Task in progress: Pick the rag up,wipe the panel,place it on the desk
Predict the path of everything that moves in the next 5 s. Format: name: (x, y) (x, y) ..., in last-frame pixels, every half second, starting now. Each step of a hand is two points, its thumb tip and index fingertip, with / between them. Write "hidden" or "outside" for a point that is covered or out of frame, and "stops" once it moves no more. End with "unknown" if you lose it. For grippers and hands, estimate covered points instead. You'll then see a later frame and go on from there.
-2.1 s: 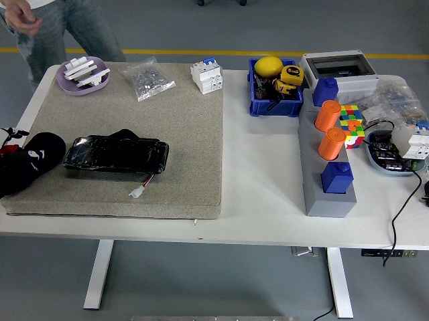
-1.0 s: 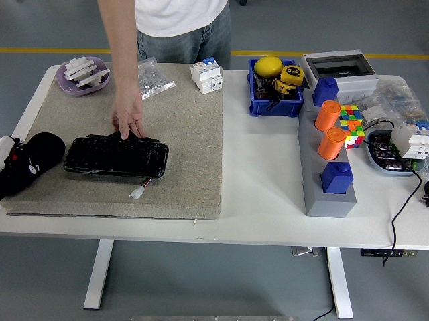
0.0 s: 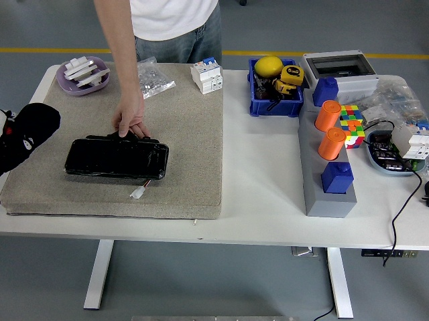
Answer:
black rag: (22, 136) (48, 145) (66, 149) (91, 150) (124, 153) (145, 157) (150, 157) (133, 154) (102, 150) (75, 150) (56, 148)
robot hand: (15, 125)/(16, 118) (43, 135)/(43, 128) (62, 139)/(63, 131) (87, 140)/(88, 132) (121, 144)/(123, 136) (143, 147)/(146, 138) (148, 147)/(151, 138) (130, 144)/(133, 136) (98, 142)/(100, 134) (72, 142)/(74, 134) (53, 140)/(53, 132)

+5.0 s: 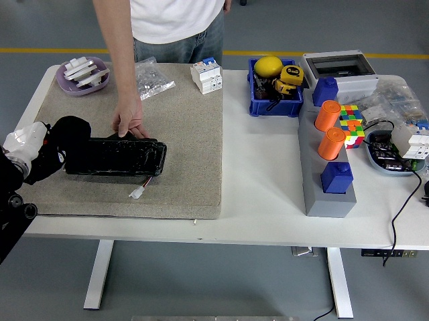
black rag: (56, 148) (64, 148) (99, 150) (137, 155) (159, 160) (145, 157) (119, 153) (93, 151) (73, 150) (67, 148) (95, 146)
robot hand: (53, 140)/(53, 132) (60, 140)/(61, 132) (96, 141)/(98, 133) (135, 146)/(138, 138) (158, 152)/(162, 143) (143, 148)/(146, 140) (117, 145)/(120, 137) (91, 143)/(93, 134) (70, 141)/(71, 133) (65, 139)/(66, 131) (92, 137)/(94, 129)

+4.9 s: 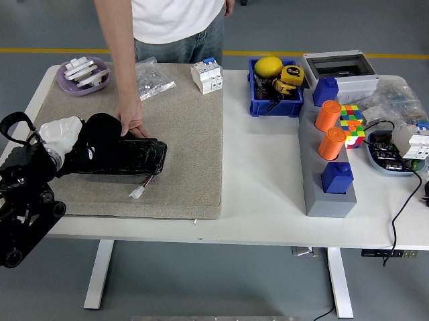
black rag: (88, 145) (121, 150) (145, 156) (142, 157) (113, 151) (88, 148) (67, 149) (47, 152) (35, 154) (35, 157) (36, 160)
robot hand: (85, 136)/(87, 128) (119, 141)/(121, 133) (143, 148)/(147, 139) (140, 149)/(144, 140) (111, 143)/(114, 135) (86, 140)/(88, 132) (65, 141)/(66, 132) (43, 144)/(45, 135) (30, 146)/(30, 138) (30, 148)/(32, 140) (32, 149)/(34, 140)
human hand on the left: (122, 136)/(141, 137) (124, 136)/(143, 138) (124, 136)/(143, 138) (122, 136)/(141, 139) (121, 136)/(141, 139) (121, 136)/(141, 139) (120, 136)/(141, 137) (115, 112)/(137, 114) (82, 23)/(98, 29) (29, 33)/(24, 40) outside
human hand on the right: (225, 13)/(227, 17) (226, 13)/(227, 17) (225, 13)/(226, 17) (223, 12)/(224, 17) (221, 12)/(223, 16) (216, 14)/(218, 19) (208, 24)/(211, 28) (199, 24)/(203, 28) (185, 37)/(191, 41) outside outside

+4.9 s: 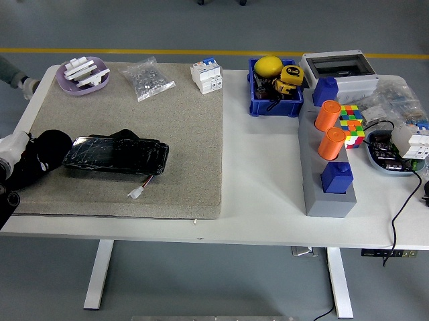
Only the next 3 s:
robot hand: (32, 149)/(34, 140) (30, 148)/(36, 138) (34, 159)/(25, 131) (40, 145)/(35, 120) (56, 118)/(45, 104) (73, 108)/(61, 97) (56, 91)/(47, 85)

